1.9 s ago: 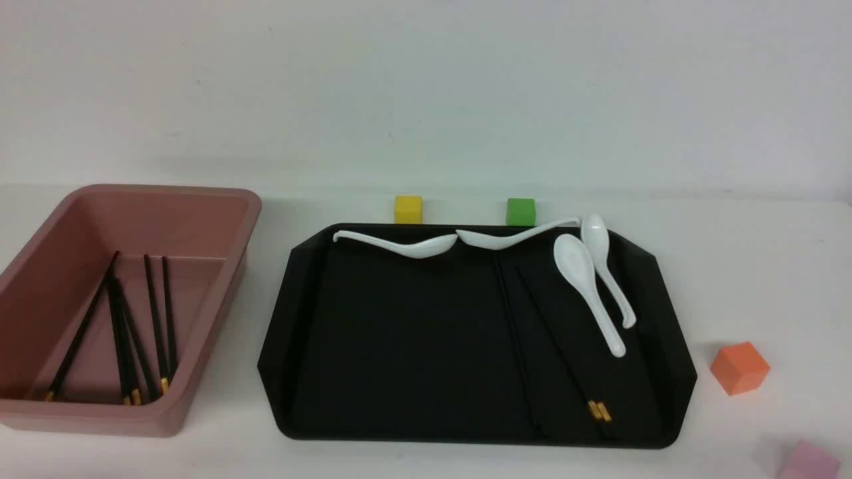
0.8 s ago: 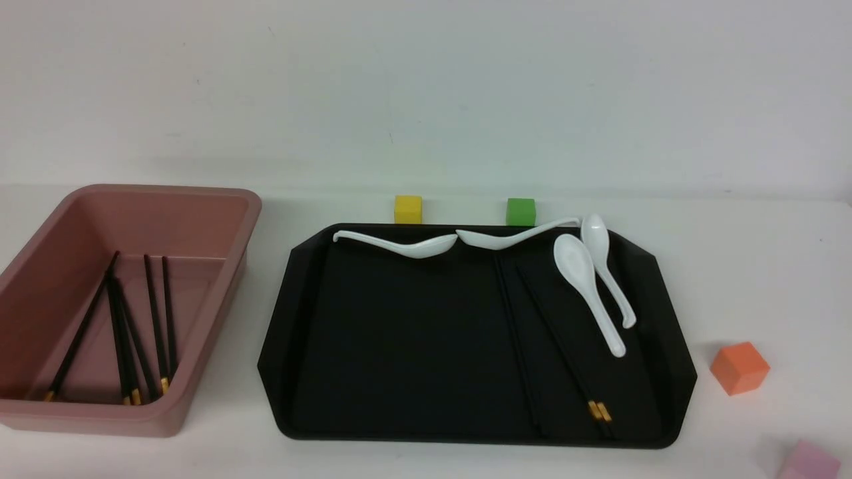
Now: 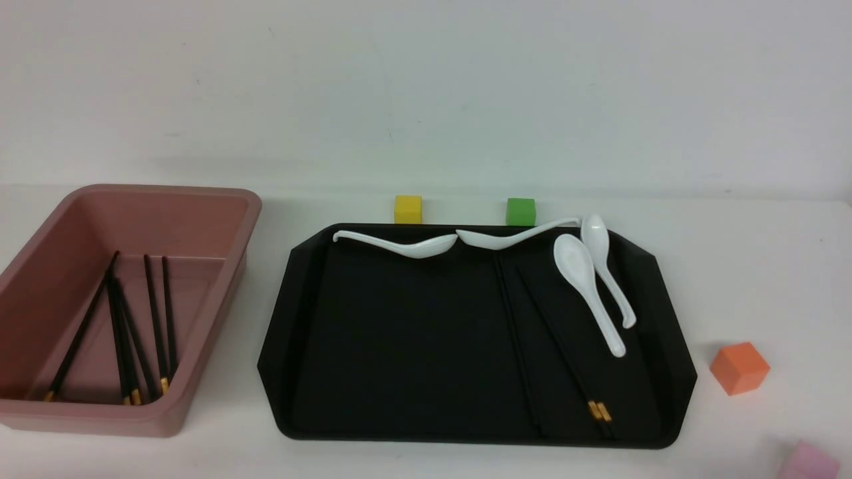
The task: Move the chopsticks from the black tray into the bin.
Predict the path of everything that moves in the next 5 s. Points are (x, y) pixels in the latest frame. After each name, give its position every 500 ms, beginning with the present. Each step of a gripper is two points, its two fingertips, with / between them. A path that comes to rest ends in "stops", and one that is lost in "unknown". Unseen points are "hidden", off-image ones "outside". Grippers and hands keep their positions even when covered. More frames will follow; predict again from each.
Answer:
black chopsticks: (518, 346) (518, 346) (518, 346) (518, 346) (518, 346) (522, 346) (528, 346) (507, 323) (445, 266) (260, 140) (174, 250)
robot's right gripper: outside outside (755, 313)/(756, 313) (550, 406)/(552, 406) (500, 352)/(502, 352) (523, 352)/(544, 351) (512, 361)/(544, 358) (532, 371)/(544, 369) (517, 329)/(528, 328) (248, 181)/(259, 182) (84, 248)/(103, 242)

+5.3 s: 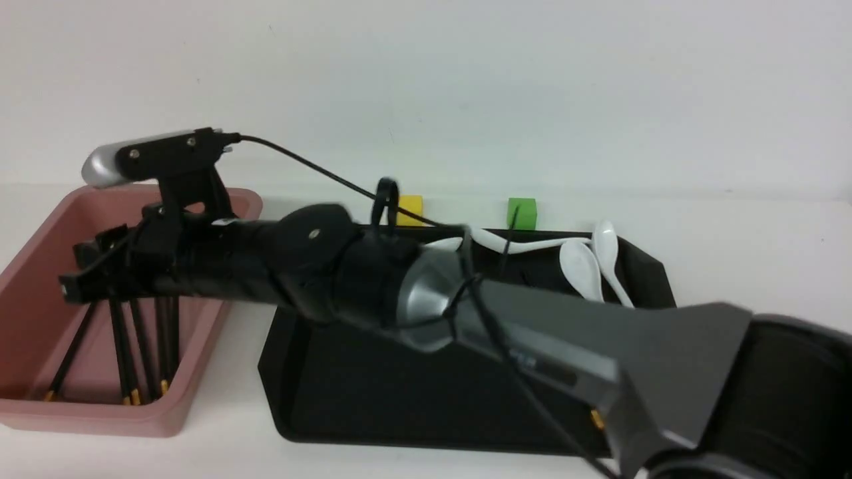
robot's right gripper: (82, 248)/(114, 238) (306, 229)/(306, 229) (637, 144)/(638, 143) outside outside outside outside outside outside stops

